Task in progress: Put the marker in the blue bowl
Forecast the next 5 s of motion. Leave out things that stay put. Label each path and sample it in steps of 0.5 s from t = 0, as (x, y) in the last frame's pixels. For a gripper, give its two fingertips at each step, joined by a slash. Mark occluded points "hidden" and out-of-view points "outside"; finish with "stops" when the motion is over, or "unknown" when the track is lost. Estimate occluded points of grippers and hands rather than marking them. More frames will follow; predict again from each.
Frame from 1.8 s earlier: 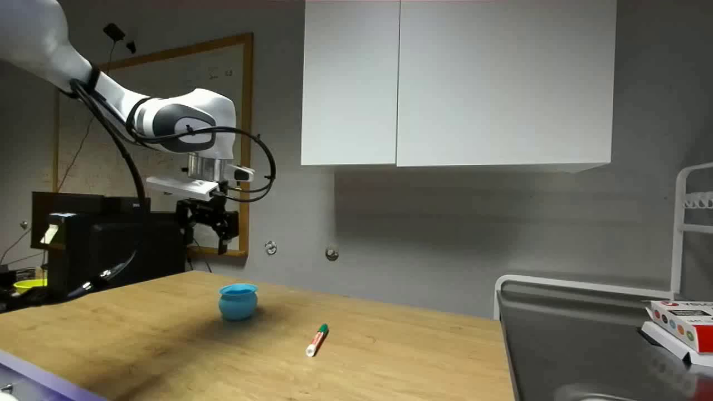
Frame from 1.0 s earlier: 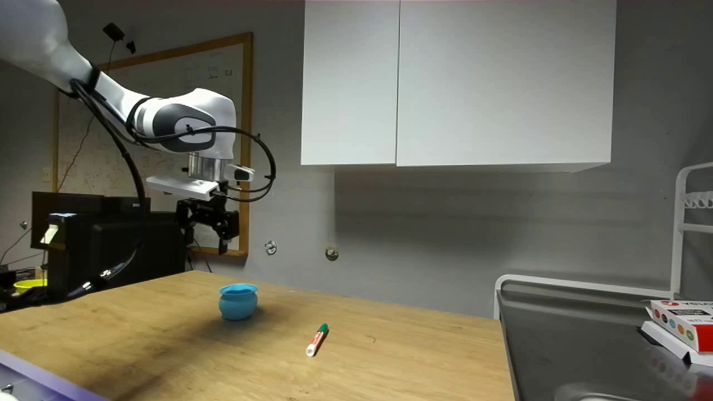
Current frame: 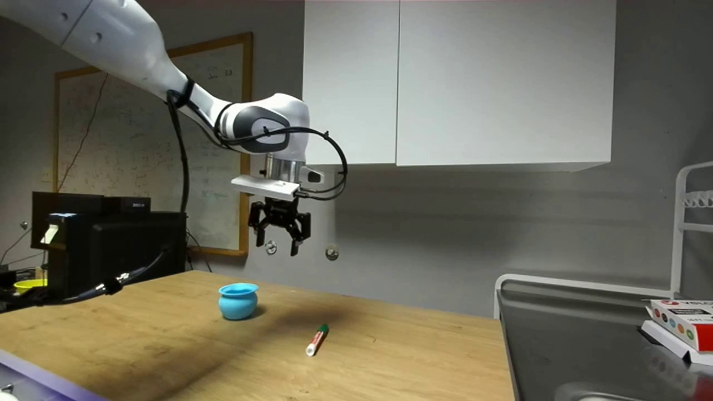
marker with green cap: (317, 340) (317, 340) (317, 340) (317, 340) (317, 340) (317, 340) (317, 340) (317, 340) (325, 343) (329, 336) (330, 326)
gripper: (293, 255)/(261, 247) (327, 280)/(294, 271) (340, 306)/(308, 295) (342, 325)/(310, 310) (341, 335)/(309, 319) (343, 338)/(312, 323) (344, 342)/(312, 327) (351, 345)/(318, 333) (354, 347)/(327, 340) (347, 343)/(339, 341) (343, 322)/(340, 322)

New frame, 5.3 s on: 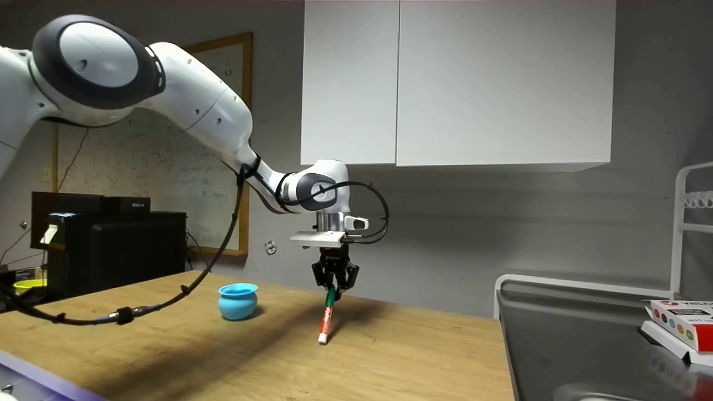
marker with green cap: (328, 315) (296, 336) (284, 337) (283, 336) (283, 336) (283, 336) (286, 330) (289, 323) (291, 308) (291, 272) (280, 258)
gripper: (339, 302)/(335, 302) (339, 306)/(321, 302) (323, 321)/(295, 312) (285, 317)/(255, 309) (291, 322)/(255, 321) (294, 334)/(257, 334) (294, 345)/(270, 345) (290, 344)/(282, 344) (298, 309)/(291, 310) (295, 280)/(288, 280) (282, 267)/(276, 267)

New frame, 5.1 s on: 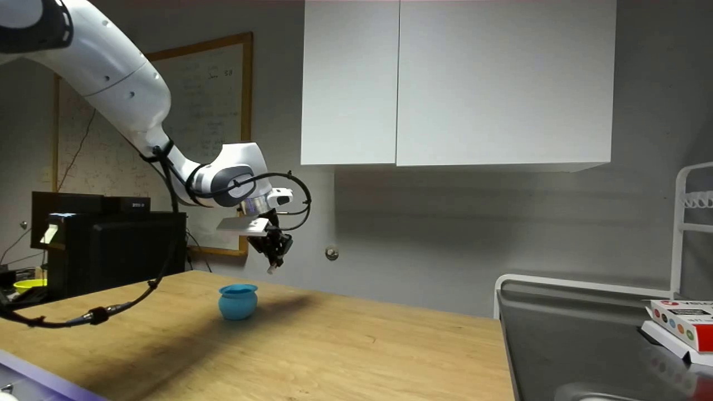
marker with green cap: (278, 256) (268, 255) (257, 267) (253, 271) (254, 269) (259, 267) (261, 266) (262, 265) (249, 267) (239, 278) (233, 285)
gripper: (280, 265)/(275, 264) (268, 260)/(263, 259) (255, 277)/(250, 277) (250, 286)/(245, 286) (253, 278)/(248, 277) (258, 276)/(253, 275) (264, 278)/(259, 277) (262, 274)/(257, 274) (251, 272)/(246, 272) (239, 285)/(233, 286) (245, 284)/(226, 286)

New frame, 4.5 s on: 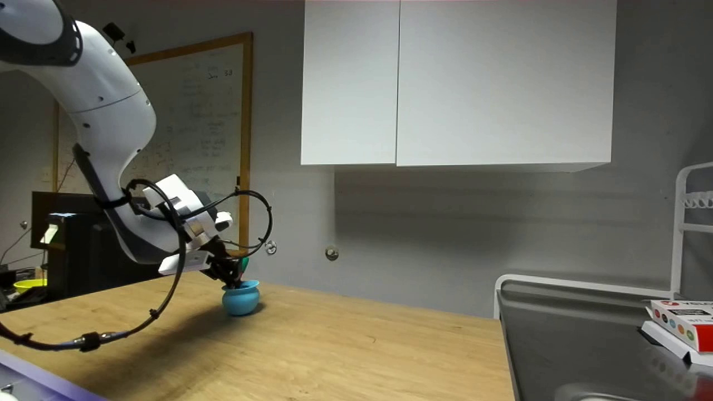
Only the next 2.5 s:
marker with green cap: (239, 277) (233, 284) (228, 283) (213, 279) (200, 284) (211, 285)
blue bowl: (241, 297) (236, 296) (232, 290) (217, 288) (202, 295) (204, 296)
gripper: (239, 284)/(233, 285) (245, 284)/(226, 286) (247, 275)/(223, 276) (240, 264)/(217, 262) stops

